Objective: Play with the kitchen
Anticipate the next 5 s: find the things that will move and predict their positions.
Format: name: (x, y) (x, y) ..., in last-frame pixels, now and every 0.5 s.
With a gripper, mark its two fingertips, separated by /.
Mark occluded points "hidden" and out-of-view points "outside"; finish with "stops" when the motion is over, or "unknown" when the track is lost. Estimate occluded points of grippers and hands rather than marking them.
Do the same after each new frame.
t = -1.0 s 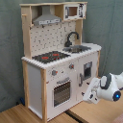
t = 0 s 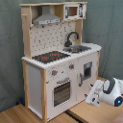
gripper: (85, 94)/(90, 85) (86, 94)/(92, 86) (87, 94)/(93, 85) (88, 93)/(94, 85) (89, 92)/(95, 85) (89, 91)/(96, 84) (89, 90)/(97, 83) (90, 89)/(98, 83) (90, 88)/(98, 82) (91, 87)/(99, 81) (92, 86)/(100, 81)

